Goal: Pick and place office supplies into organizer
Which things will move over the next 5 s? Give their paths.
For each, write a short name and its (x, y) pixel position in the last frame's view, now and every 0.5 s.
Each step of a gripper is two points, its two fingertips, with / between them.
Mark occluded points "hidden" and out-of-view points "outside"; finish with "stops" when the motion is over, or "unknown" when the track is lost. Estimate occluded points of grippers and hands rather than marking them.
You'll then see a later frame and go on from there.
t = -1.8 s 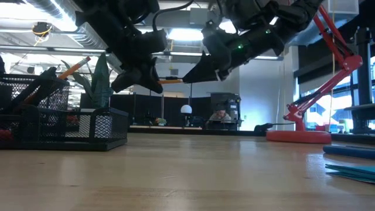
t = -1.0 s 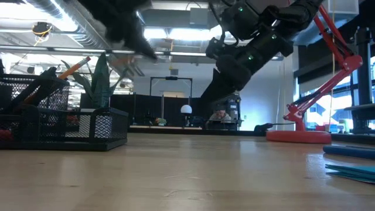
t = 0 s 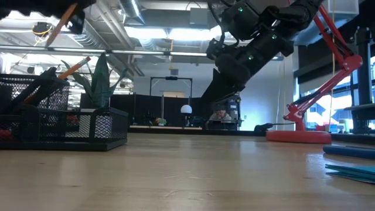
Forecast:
orange pencil: (64, 19) (54, 40) (49, 59) (49, 70) (47, 73) (46, 80) (47, 86) stops
robot's left gripper: outside (78, 31)/(77, 31) (77, 59)/(76, 59) (75, 70)/(74, 69) (73, 71)/(71, 70) (73, 72)/(70, 69) (78, 60)/(70, 53) (97, 38)/(94, 32) (98, 36)/(96, 31) (98, 35)/(96, 31) (96, 38)/(93, 34)
robot's right gripper: (199, 104)/(201, 105) (198, 103)/(202, 106) (197, 102)/(201, 105) (198, 103)/(201, 105) (198, 103)/(202, 106) (198, 103)/(202, 106) (198, 103)/(202, 106) (211, 112)/(214, 115) (262, 94)/(267, 105) (329, 102)/(341, 113) (353, 132)/(369, 137)

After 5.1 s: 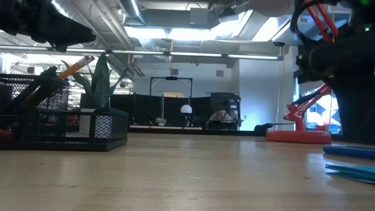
blue-handled scissors: (364, 152) (364, 152) (364, 152) (364, 153) (363, 153) (363, 153) (362, 153) (362, 154) (351, 143) (280, 75) (194, 14)
robot's left gripper: (96, 38)/(93, 34) (95, 38)/(92, 34) (95, 38)/(92, 34) (95, 39)/(92, 35) (95, 41)/(92, 37) (95, 41)/(92, 37) (95, 41)/(92, 38) (95, 41)/(92, 38) (95, 41)/(92, 38) (95, 40)/(92, 36) (96, 11)/(89, 3)
robot's right gripper: (354, 139)/(370, 142) (356, 148)/(371, 149) (360, 148)/(371, 149) (358, 148)/(370, 149) (355, 147)/(370, 150) (359, 148)/(369, 149) (360, 161)/(369, 160) (356, 165)/(360, 163) (347, 159)/(351, 157) (252, 69)/(256, 70) outside/(187, 0)

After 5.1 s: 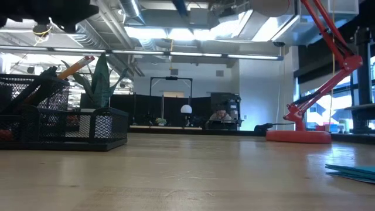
blue-handled scissors: (179, 5) (148, 18) (129, 26) (125, 27) (125, 27) (125, 27) (103, 18) (65, 4) (31, 11) (22, 18) (29, 21)
robot's left gripper: (98, 9)/(90, 1) (119, 32)/(120, 31) (131, 34)/(136, 34) (128, 28)/(131, 29) (128, 23)/(131, 23) (129, 23)/(130, 23) (129, 24)/(130, 24) (111, 13)/(112, 13) outside outside outside
robot's right gripper: outside outside outside outside outside outside outside outside outside (193, 4)/(194, 3) (198, 13)/(198, 14)

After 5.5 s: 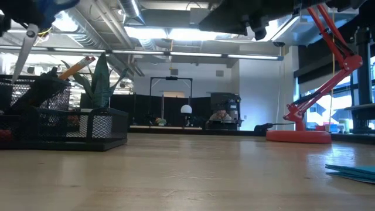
blue-handled scissors: (36, 23) (42, 34) (47, 45) (48, 55) (48, 66) (49, 76) stops
robot's left gripper: (48, 25)/(46, 23) (54, 14)/(52, 11) (58, 46)/(55, 45) (53, 67)/(50, 66) (53, 79)/(51, 78) (57, 78)/(51, 75) (48, 62)/(41, 56) (72, 21)/(68, 14) outside outside outside
robot's right gripper: (199, 27)/(200, 27) (198, 32)/(199, 32) (201, 41)/(201, 41) (201, 42)/(201, 42) (202, 45)/(202, 45) (202, 45)/(202, 45) (202, 45)/(202, 45) (201, 40)/(201, 41) (215, 35)/(215, 36) (227, 24)/(227, 25) (230, 33)/(230, 34)

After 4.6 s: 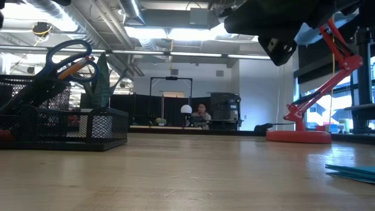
teal sticky note pad: (357, 173) (357, 173) (357, 173) (357, 173) (357, 173) (358, 174) (363, 177) (367, 177) stops
robot's left gripper: outside outside outside (334, 34)/(359, 21) (341, 127)/(359, 130) (336, 146)/(346, 148) (350, 177)/(358, 180) (350, 192)/(356, 195) (350, 194)/(356, 196) (349, 194)/(355, 196) (353, 192)/(358, 194)
robot's right gripper: (227, 24)/(227, 25) (237, 44)/(237, 45) (332, 23)/(331, 24) outside outside outside outside outside outside outside outside

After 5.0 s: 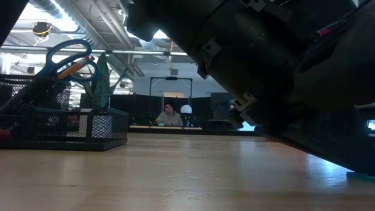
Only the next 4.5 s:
robot's left gripper: (353, 192)/(358, 194) (361, 190)/(368, 191) (363, 188)/(369, 190) (369, 186)/outside (372, 186)/outside outside outside (372, 187)/outside (349, 160)/(356, 161) (243, 69)/(250, 71)

